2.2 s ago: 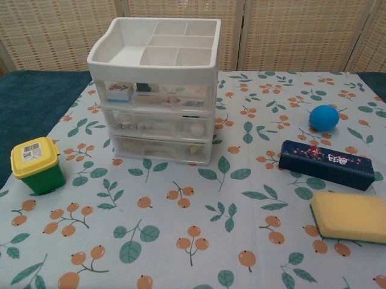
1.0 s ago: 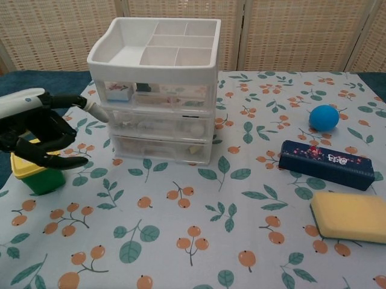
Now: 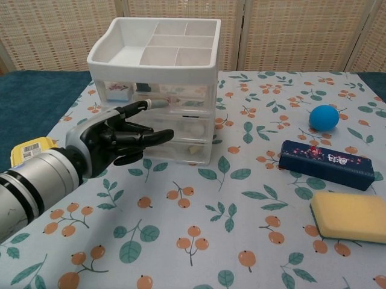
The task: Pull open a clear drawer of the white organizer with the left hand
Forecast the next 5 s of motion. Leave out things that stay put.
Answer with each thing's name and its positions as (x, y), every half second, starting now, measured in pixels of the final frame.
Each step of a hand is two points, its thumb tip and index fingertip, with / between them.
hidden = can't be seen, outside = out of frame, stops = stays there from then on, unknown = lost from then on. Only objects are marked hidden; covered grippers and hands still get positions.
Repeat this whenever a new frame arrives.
white drawer organizer: (157, 87) (158, 87) (158, 87) (160, 87) (162, 88) (165, 88) stops
clear plastic drawer: (157, 89) (159, 89) (159, 89) (160, 89) (162, 92) (164, 95) (164, 99) stops
small black bottle: (143, 85) (145, 84) (146, 85) (147, 85) (148, 88) (149, 93) (149, 96) stops
small white and blue tile: (119, 92) (121, 92) (121, 92) (123, 93) (124, 96) (124, 101) (124, 105) stops
pink cosmetic tube: (157, 100) (159, 99) (159, 99) (161, 100) (162, 103) (164, 108) (165, 111) stops
left robot hand: (173, 133)/(167, 104) (180, 125)/(174, 100) (181, 124)/(176, 101) (181, 120)/(176, 102) (182, 124)/(178, 106) (183, 132)/(179, 112) (183, 142)/(179, 116) (168, 158)/(166, 121) (124, 166)/(130, 115) (90, 148)/(105, 91) (95, 142)/(112, 88)

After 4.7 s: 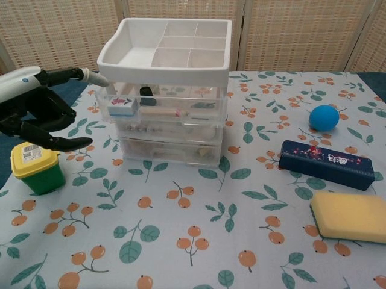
clear plastic drawer: (163, 101) (163, 101) (163, 101) (160, 110) (156, 121) (155, 125) stops
small black bottle: (147, 96) (147, 96) (147, 96) (143, 109) (139, 121) (137, 126) stops
small white and blue tile: (122, 106) (122, 106) (122, 106) (117, 120) (111, 133) (108, 138) stops
pink cosmetic tube: (163, 112) (163, 112) (163, 112) (160, 127) (157, 141) (156, 147) stops
left robot hand: (92, 141)/(107, 84) (98, 143)/(115, 91) (106, 146)/(125, 100) (100, 156)/(121, 116) (91, 169)/(115, 131) (84, 173)/(115, 127) (73, 134)/(108, 87) (95, 108)/(128, 75) (111, 118)/(144, 92) (121, 124)/(154, 102) (129, 125)/(157, 107)

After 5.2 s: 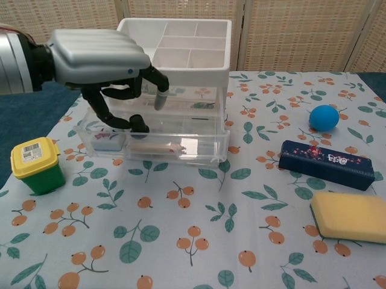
small black bottle: (139, 126) (147, 124) (147, 123) (147, 121) (145, 120) (144, 120) (127, 103) (62, 85) (25, 113) (38, 143) (42, 146)
left robot hand: (132, 125)/(157, 109) (138, 124)/(162, 109) (141, 127)/(158, 113) (141, 126)/(155, 113) (139, 124)/(152, 112) (138, 126)/(146, 113) (122, 109)/(128, 94) (59, 93)/(61, 78) (20, 119)/(24, 107) (33, 149)/(37, 137) (14, 132)/(46, 102)

